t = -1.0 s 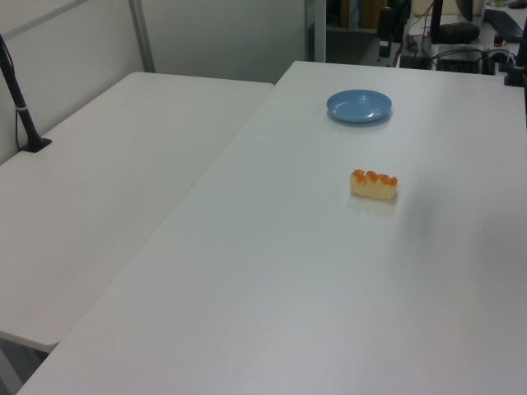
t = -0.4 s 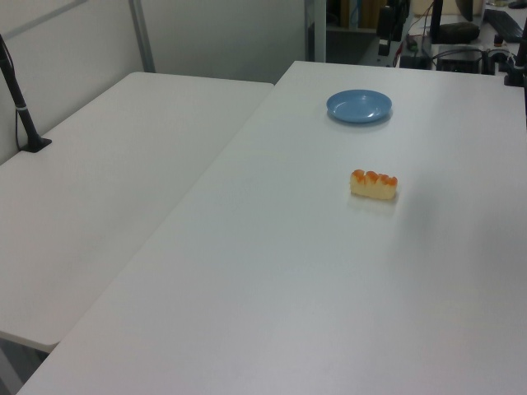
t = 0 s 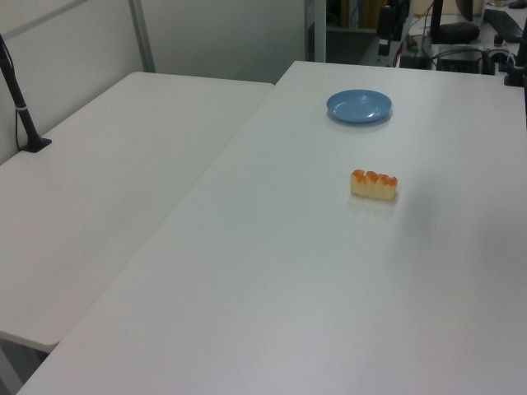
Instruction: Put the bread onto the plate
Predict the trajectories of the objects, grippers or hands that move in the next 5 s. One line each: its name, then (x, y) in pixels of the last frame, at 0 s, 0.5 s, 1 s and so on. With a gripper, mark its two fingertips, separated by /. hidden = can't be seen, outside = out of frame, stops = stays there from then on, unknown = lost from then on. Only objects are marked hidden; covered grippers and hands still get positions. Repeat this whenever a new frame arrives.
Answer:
yellow bread with browned top: (374, 185) (374, 185) (374, 185) (374, 185) (374, 185) (374, 185) (374, 185) (374, 184) (372, 157) (373, 96) (358, 87)
black robot gripper: (383, 54)/(395, 40) (384, 55)/(395, 40) (385, 56)/(396, 41) (383, 69)/(393, 54) (374, 107)/(384, 91) (368, 148)/(377, 131) (364, 176)/(374, 156) (362, 191)/(369, 178) (362, 160)/(367, 149) (364, 99)/(369, 88) (350, 89)/(355, 79)

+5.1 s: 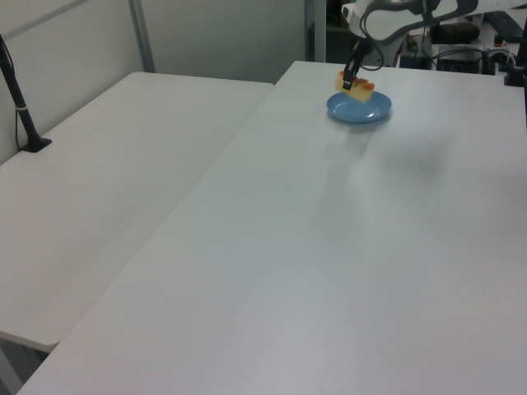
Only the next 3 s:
yellow bread with browned top: (355, 86) (359, 97) (358, 102) stops
black robot gripper: (347, 89)/(352, 79) (351, 99)/(356, 90) (352, 105)/(358, 92) (351, 97)/(358, 84) (360, 63)/(369, 50) (382, 42)/(404, 30) (396, 36)/(417, 25)

